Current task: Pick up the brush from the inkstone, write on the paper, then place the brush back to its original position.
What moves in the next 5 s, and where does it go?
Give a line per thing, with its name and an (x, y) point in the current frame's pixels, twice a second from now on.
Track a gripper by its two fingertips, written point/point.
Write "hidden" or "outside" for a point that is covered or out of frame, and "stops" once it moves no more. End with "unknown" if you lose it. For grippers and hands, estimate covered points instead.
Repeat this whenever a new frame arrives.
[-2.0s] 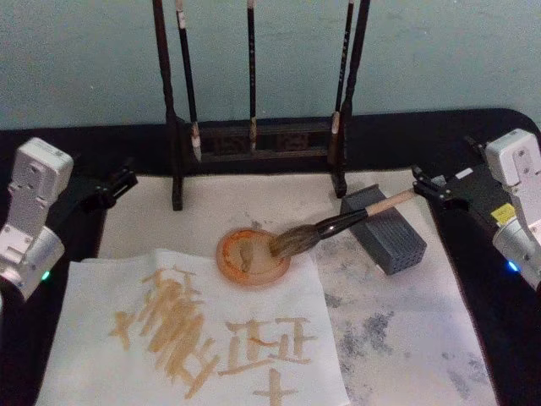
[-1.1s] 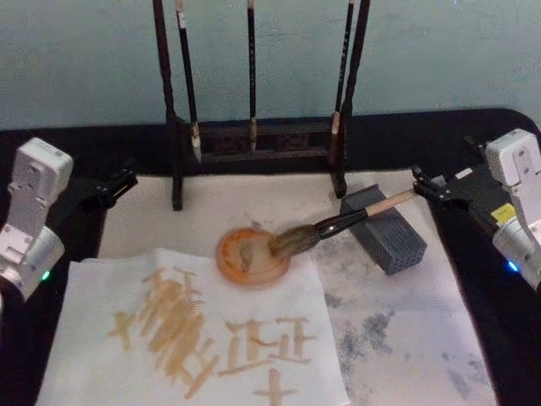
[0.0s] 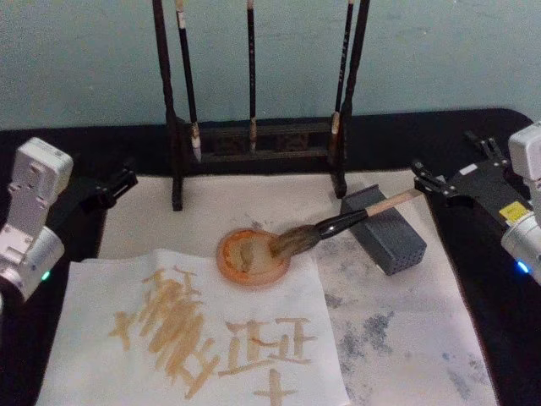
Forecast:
robot's right gripper: (417, 167)/(467, 140) (422, 182)/(473, 157) (421, 204)/(470, 183) (425, 201)/(463, 198) (437, 190)/(465, 203) (440, 182)/(459, 204) (435, 177)/(452, 203) (429, 180)/(443, 207) (424, 179)/(436, 208) (419, 178)/(430, 207) (416, 178)/(427, 206)

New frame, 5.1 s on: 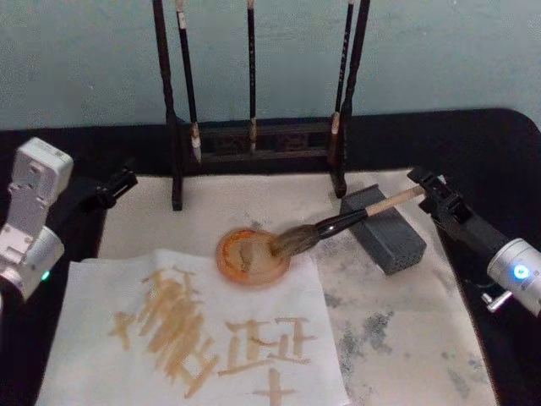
large calligraphy brush with wooden handle: (353, 217) (353, 217) (353, 217) (354, 217) (354, 216) (354, 212) (347, 195) (335, 177) (314, 176) (285, 207) (260, 231)
robot's right gripper: (415, 178)/(427, 206) (416, 178)/(427, 205) (418, 184)/(424, 199) (421, 190)/(423, 195) (421, 191)/(423, 195) (421, 186)/(423, 191) (420, 165)/(421, 169) (403, 137)/(405, 141) (370, 126)/(375, 126) (320, 165)/(326, 161) (282, 185)/(289, 178)

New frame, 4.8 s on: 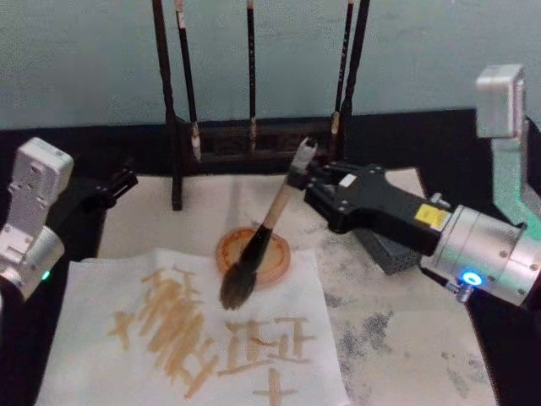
large calligraphy brush with wooden handle: (267, 226) (248, 238) (229, 250) (217, 259) (235, 257) (255, 254) (284, 248) (307, 229) (268, 222) (247, 253) (274, 252)
robot's right gripper: (295, 176)/(302, 170) (266, 191)/(273, 184) (241, 202)/(248, 194) (234, 210)/(240, 202) (256, 208)/(262, 201) (276, 205)/(283, 198) (311, 199)/(317, 193) (338, 182)/(344, 177) (302, 173)/(308, 166) (276, 203)/(281, 197) (296, 206)/(302, 201)

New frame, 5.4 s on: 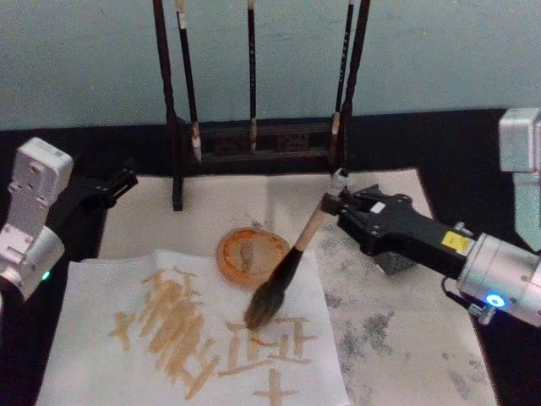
large calligraphy brush with wooden handle: (298, 250) (299, 224) (260, 244) (259, 266) (286, 264) (312, 239) (325, 193) (325, 179) (321, 187) (318, 191) (316, 195)
robot's right gripper: (329, 202)/(335, 197) (341, 177)/(347, 172) (293, 191)/(299, 185) (284, 221)/(290, 215) (321, 215)/(327, 210) (357, 196)/(363, 192) (380, 139)/(386, 138) (383, 134)/(388, 136) (377, 148)/(382, 150) (372, 150)/(377, 152) (371, 154)/(376, 156)

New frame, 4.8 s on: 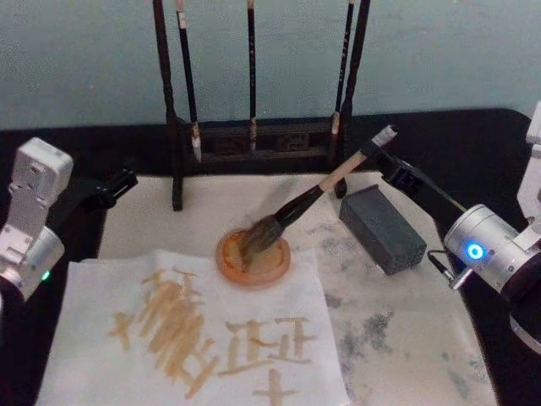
large calligraphy brush with wooden handle: (316, 192) (316, 199) (319, 207) (321, 210) (323, 213) (324, 216) (326, 217) (327, 217) stops
robot's right gripper: (371, 150)/(376, 153) (372, 160)/(377, 162) (378, 170)/(383, 172) (381, 173)/(386, 176) (384, 181)/(390, 183) (388, 188)/(394, 191) (390, 191)/(396, 194) (395, 193)/(401, 196) (397, 195)/(402, 198) (395, 196)/(401, 199) (391, 194)/(404, 202)

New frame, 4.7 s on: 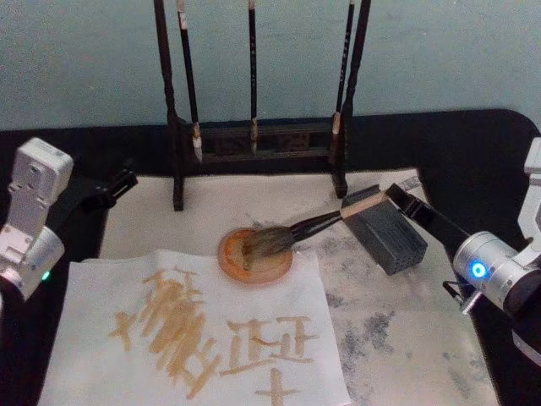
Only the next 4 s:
robot's right gripper: (395, 196)/(401, 199) (388, 192)/(409, 203) (382, 192)/(420, 206) (383, 194)/(426, 202) (395, 198)/(440, 203) (401, 201)/(449, 200) (396, 204)/(449, 194) (384, 204)/(440, 181) (362, 208)/(417, 176)

